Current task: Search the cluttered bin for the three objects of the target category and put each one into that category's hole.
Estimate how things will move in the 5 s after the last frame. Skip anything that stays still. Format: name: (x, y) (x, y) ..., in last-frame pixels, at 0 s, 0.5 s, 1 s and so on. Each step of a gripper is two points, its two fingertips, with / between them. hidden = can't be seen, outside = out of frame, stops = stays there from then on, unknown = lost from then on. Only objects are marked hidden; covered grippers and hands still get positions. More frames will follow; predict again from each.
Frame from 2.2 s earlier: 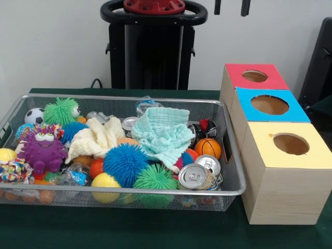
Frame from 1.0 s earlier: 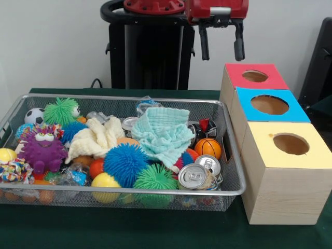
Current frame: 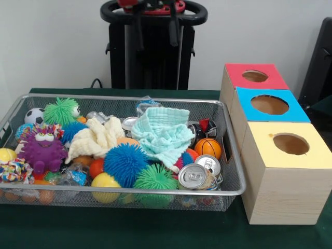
gripper: (169, 43)/(143, 47) (225, 72)/(200, 74) (172, 96)/(148, 98) (136, 92)/(114, 94) (185, 78)/(162, 83) (179, 75)/(157, 78) (161, 84)/(139, 84) (141, 78)/(115, 75) (110, 71)/(78, 66) (72, 87)/(36, 82) (67, 122)/(33, 119)

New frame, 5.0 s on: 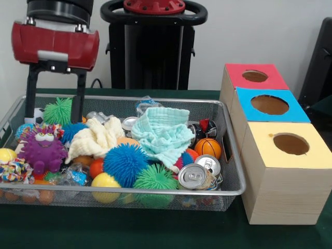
gripper: (67, 122)/(33, 119) (68, 134)/(35, 131) (68, 133)/(34, 131) (68, 140)/(33, 139) (75, 159)/(42, 159) (75, 175)/(43, 176) (63, 179)/(30, 178) (56, 177)/(24, 176) (54, 172)/(24, 169) (50, 172)/(20, 168) (27, 174)/outside

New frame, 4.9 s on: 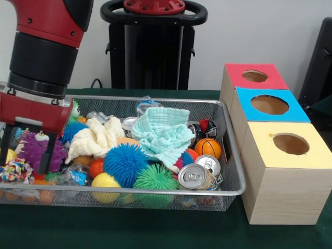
gripper: (34, 173)/(4, 169) (14, 178)/outside (9, 186)/outside (3, 181)/outside outside outside (9, 133)/outside (45, 137)/(17, 130) (59, 146)/(32, 141) (65, 155)/(40, 152) (65, 159)/(39, 155)

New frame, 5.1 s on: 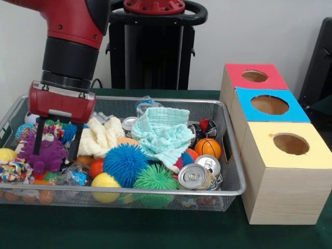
gripper: (65, 159)/(39, 156) (57, 158)/(31, 154) (44, 156)/(18, 152) (40, 161)/(15, 157) (49, 170)/(24, 167) (51, 178)/(27, 175) (44, 181)/(20, 178) (41, 180)/(16, 177) (32, 175)/(6, 172) (26, 170)/(1, 166) (24, 168)/outside

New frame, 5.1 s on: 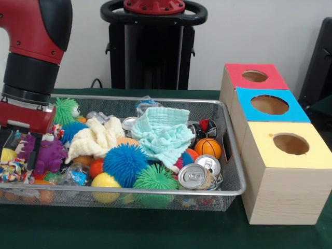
crumpled multicolored paper: (16, 172) (16, 172) (16, 172) (16, 172) (16, 172) (16, 172) (16, 172) (14, 173) (12, 176) (14, 177) (16, 156)
gripper: (24, 168)/outside (23, 167)/outside (7, 163)/(7, 163) (7, 162)/(7, 162) (21, 163)/outside (27, 160)/(4, 156) (32, 164)/(8, 160) (30, 171)/(8, 168) (20, 178)/(20, 178) (23, 179)/(23, 179) (31, 167)/(31, 167)

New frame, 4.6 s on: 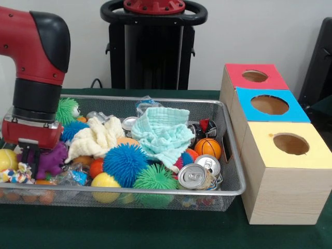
crumpled multicolored paper: (15, 177) (16, 151) (22, 118) (85, 96) (150, 75) (212, 59) (246, 52) (246, 49) (236, 44) (242, 46) (264, 61)
gripper: (25, 179)/(25, 179) (30, 160)/(30, 160) (24, 114)/(24, 114) (77, 85)/(77, 85) (150, 70)/(150, 70) (215, 51)/(215, 51) (252, 46)/(252, 46) (250, 44)/(250, 44) (235, 36)/(235, 36) (247, 40)/(247, 40) (269, 55)/(269, 55)

